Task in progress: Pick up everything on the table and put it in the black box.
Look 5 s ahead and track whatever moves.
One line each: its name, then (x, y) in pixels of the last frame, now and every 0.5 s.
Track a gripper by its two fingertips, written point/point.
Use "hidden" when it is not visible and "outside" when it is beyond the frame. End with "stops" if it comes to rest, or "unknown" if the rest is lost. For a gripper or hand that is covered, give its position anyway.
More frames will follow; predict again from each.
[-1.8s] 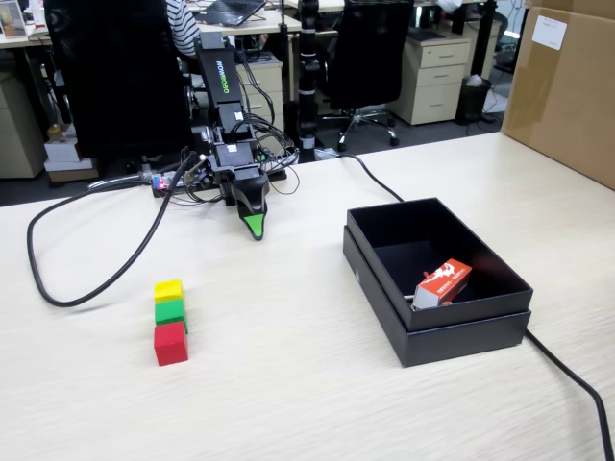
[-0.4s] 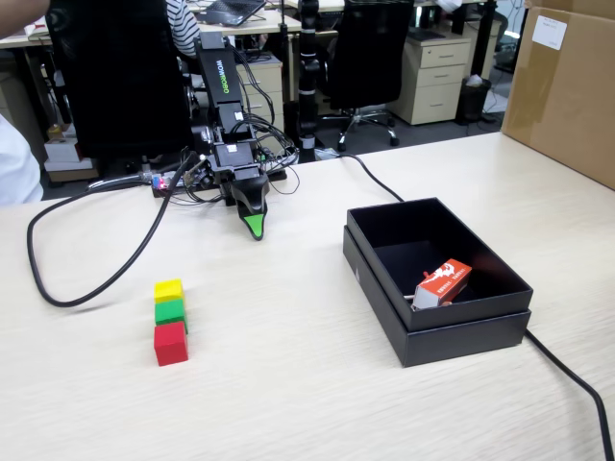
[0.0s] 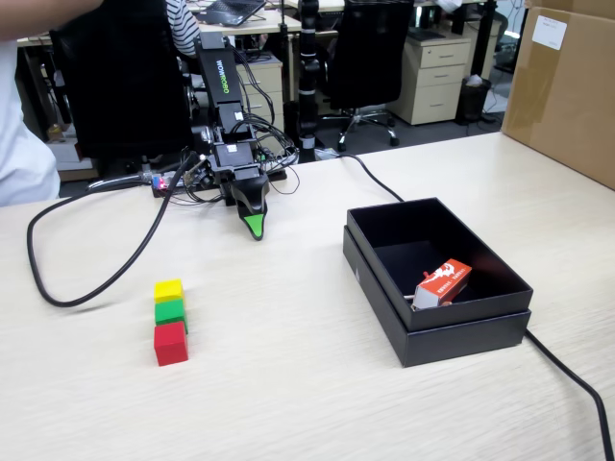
black robot gripper: (258, 238)/(258, 212) (258, 238)/(258, 212) (258, 238)/(258, 212) (233, 239)/(229, 227) (208, 240)/(200, 241) (182, 252)/(170, 265) (168, 273)/(153, 293) (169, 280)/(156, 303) (169, 279)/(157, 301) (172, 276)/(159, 297) (174, 275)/(162, 294)

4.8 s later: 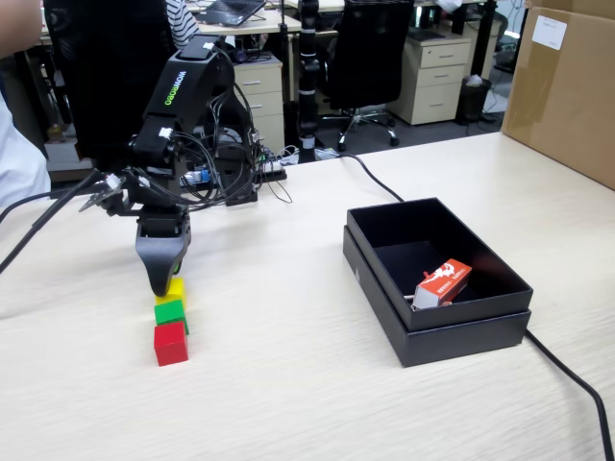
yellow cube: (171, 295) (174, 283) (207, 255) (312, 209) (398, 196) (398, 223) (400, 248) (401, 258) stops
black robot gripper: (174, 275)/(160, 295) (175, 275)/(163, 294) (205, 256)/(199, 272) (303, 215)/(314, 222) (387, 205)/(410, 204) (384, 209)/(410, 209) (375, 205)/(408, 204) (312, 216)/(333, 223) (212, 236)/(209, 258) (180, 276)/(173, 304) (170, 289)/(161, 314)

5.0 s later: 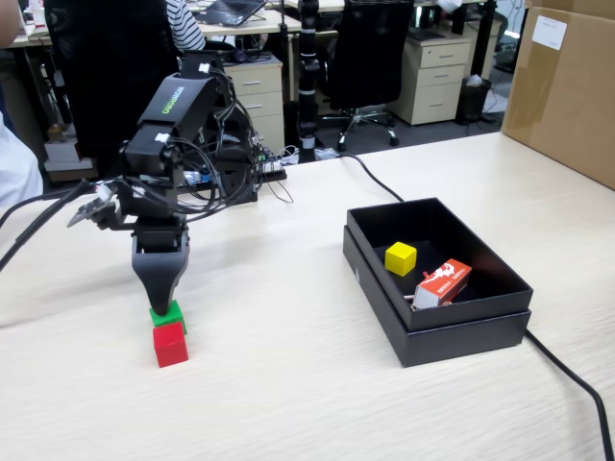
green cube: (168, 321) (168, 321) (168, 321) (168, 321) (170, 316) (171, 313) (172, 311) (187, 288) (246, 240) (378, 189) (398, 221)
black robot gripper: (170, 289)/(161, 314) (169, 291)/(160, 317) (169, 292)/(158, 320) (168, 294)/(156, 323) (168, 293)/(158, 317) (170, 296)/(160, 319) (172, 304)/(163, 324) (188, 287)/(181, 306) (245, 241)/(246, 256) (370, 198)/(392, 200) (392, 224)/(412, 226)

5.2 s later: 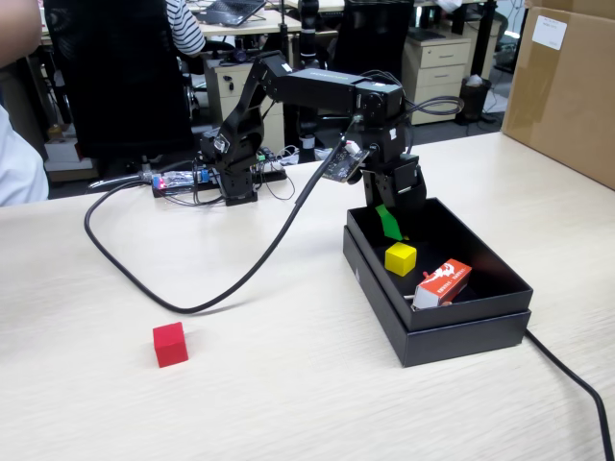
green cube: (396, 226) (393, 237) (376, 249) stops
red cube: (171, 344) (171, 344) (171, 344) (171, 344) (171, 344) (192, 321) (243, 265) (341, 228) (396, 228) (399, 241) (399, 241)
black robot gripper: (390, 230)/(409, 231) (379, 223)/(405, 225) (283, 202)/(298, 198) (242, 249)/(249, 260) (202, 296)/(201, 321) (197, 307)/(195, 336) (245, 262)/(251, 281) (339, 229)/(355, 236) (384, 215)/(412, 216) (359, 203)/(390, 199) (275, 180)/(287, 167)

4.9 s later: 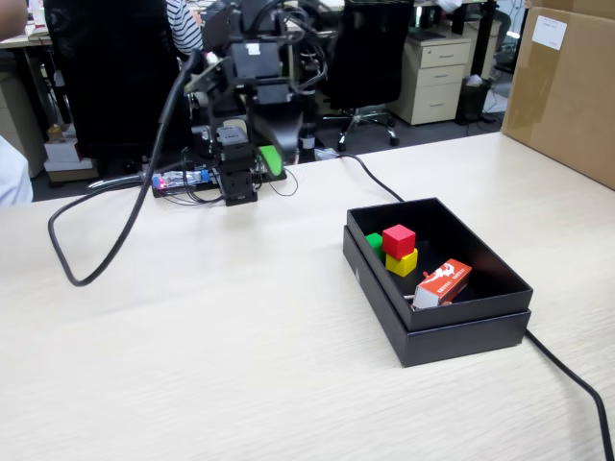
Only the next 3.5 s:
black robot gripper: (277, 175)/(289, 163) (267, 199)/(277, 184) (257, 224)/(265, 204) (251, 239)/(258, 216) stops

